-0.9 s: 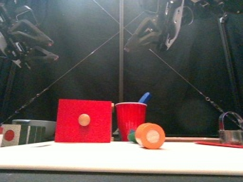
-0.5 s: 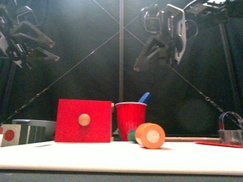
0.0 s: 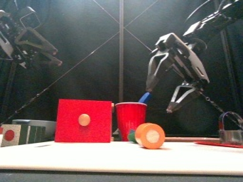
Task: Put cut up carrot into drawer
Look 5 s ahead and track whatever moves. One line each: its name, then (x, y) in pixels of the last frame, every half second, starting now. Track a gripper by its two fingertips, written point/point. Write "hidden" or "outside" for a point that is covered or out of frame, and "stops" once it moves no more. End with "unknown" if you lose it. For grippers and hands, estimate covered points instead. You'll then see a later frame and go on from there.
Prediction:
carrot piece with green stem: (143, 136) (143, 136) (134, 126) (112, 100) (91, 87) hidden hidden hidden hidden hidden hidden
orange carrot piece: (150, 136) (150, 136) (150, 136) (150, 136) (150, 136) (150, 136) (150, 136) (150, 136) (152, 136) (143, 129) (117, 113)
left gripper: (56, 52)/(61, 63) (57, 53)/(62, 64) (58, 54)/(62, 64) (58, 56)/(62, 66) (57, 57)/(62, 68) (57, 58)/(61, 68) (56, 60)/(60, 70) (56, 61)/(60, 72) (56, 62)/(60, 73) (56, 63)/(59, 73) (56, 65)/(59, 75)
right gripper: (148, 91)/(168, 111) (139, 117)/(166, 128) (124, 122)/(153, 127) (103, 97)/(126, 102) (81, 85)/(99, 89) (81, 85)/(96, 97) (111, 79)/(131, 93) (129, 109)/(153, 119) (139, 129)/(164, 134) (129, 126)/(151, 128) (108, 111)/(125, 113)

